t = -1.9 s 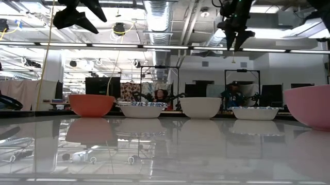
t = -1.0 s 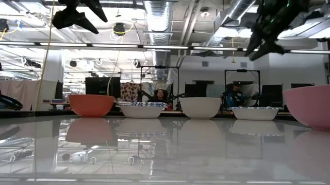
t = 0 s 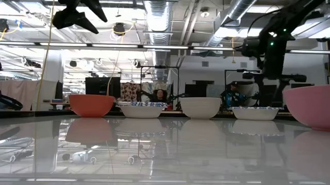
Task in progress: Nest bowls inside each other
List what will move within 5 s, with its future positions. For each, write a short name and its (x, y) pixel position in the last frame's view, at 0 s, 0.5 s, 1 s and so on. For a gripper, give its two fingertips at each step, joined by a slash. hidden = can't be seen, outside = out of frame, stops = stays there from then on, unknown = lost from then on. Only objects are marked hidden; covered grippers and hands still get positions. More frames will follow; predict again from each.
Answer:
blue-patterned paper bowl: (255, 113) (255, 113) (255, 113) (255, 113) (255, 113) (253, 113) (251, 113) (248, 103) (245, 91) (238, 81) (226, 72)
robot's right gripper: (260, 100)/(273, 101) (276, 94)/(290, 95) (270, 99)/(283, 101) (269, 103)/(281, 107) (267, 106)/(279, 111) (262, 111)/(271, 117) (265, 114)/(265, 114) (257, 108)/(258, 108) (256, 92)/(256, 92) (250, 83)/(250, 84) (239, 77)/(240, 77)

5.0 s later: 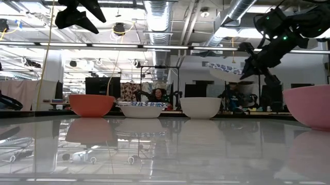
blue-patterned paper bowl: (226, 72) (209, 70) (191, 67) (176, 64) (165, 62) (160, 61) (158, 61) (156, 61) (152, 57) (144, 59) (142, 70)
robot's right gripper: (239, 77)/(240, 77) (220, 73)/(220, 74) (201, 70)/(201, 70) (187, 68)/(187, 68) (176, 65)/(177, 65) (173, 64)/(173, 65) (172, 66)/(172, 67) (172, 66)/(172, 66) (165, 62)/(165, 63) (159, 63)/(160, 63) (158, 73)/(159, 73)

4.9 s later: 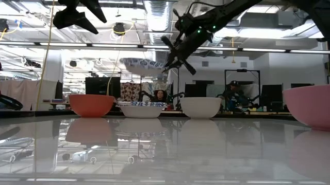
blue-patterned paper bowl: (143, 67) (138, 79) (141, 84) (142, 88) (146, 87) (146, 81) (140, 87) (138, 94) (141, 99) (143, 101) (144, 104)
robot's right gripper: (160, 69)/(160, 70) (155, 81)/(155, 81) (158, 84)/(158, 84) (159, 89)/(160, 89) (164, 86)/(164, 87) (162, 81)/(162, 81) (159, 89)/(159, 90) (156, 91)/(156, 91) (157, 99)/(158, 99) (158, 99)/(158, 99) (160, 102)/(161, 102)

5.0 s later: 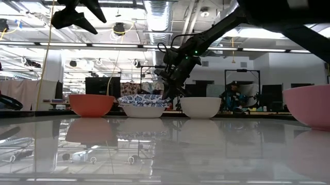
robot's right gripper: (160, 102)/(161, 102) (162, 106)/(163, 107) (159, 104)/(162, 107) (156, 99)/(163, 103) (158, 96)/(164, 100) (159, 85)/(165, 88) (188, 58)/(192, 60) (206, 77)/(211, 77) (207, 95)/(211, 96) (207, 104)/(212, 105) (209, 115)/(210, 115)

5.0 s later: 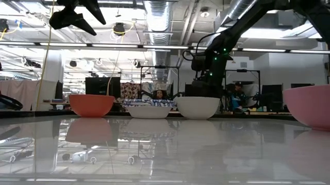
white plastic bowl: (197, 108) (197, 98) (193, 86) (185, 77) (174, 75) (162, 74) (152, 75) (150, 83) (148, 88) (148, 94) (147, 99)
robot's right gripper: (209, 115)/(210, 115) (210, 104)/(211, 104) (200, 91)/(201, 91) (194, 86)/(194, 86) (183, 81)/(183, 81) (170, 82)/(170, 82) (160, 84)/(160, 84) (158, 85)/(159, 86) (157, 95)/(158, 95) (156, 97)/(157, 97) (156, 106)/(156, 106)

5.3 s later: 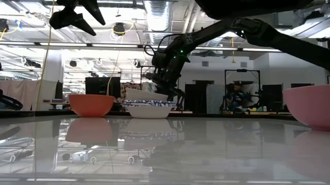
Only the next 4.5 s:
robot's left gripper: (97, 34)/(105, 24) (97, 34)/(105, 24) (97, 34)/(105, 25) (97, 34)/(105, 25) (96, 35)/(104, 25) (96, 35)/(104, 25) (96, 35)/(104, 25) (96, 35)/(104, 25) (97, 37)/(105, 28) (95, 71)/(102, 70)
robot's right gripper: (156, 106)/(157, 107) (159, 106)/(159, 107) (162, 105)/(162, 105) (161, 105)/(162, 105) (160, 107)/(161, 107) (160, 107)/(161, 107) (157, 106)/(162, 108) (156, 100)/(163, 103) (159, 81)/(165, 84) (182, 47)/(187, 51)

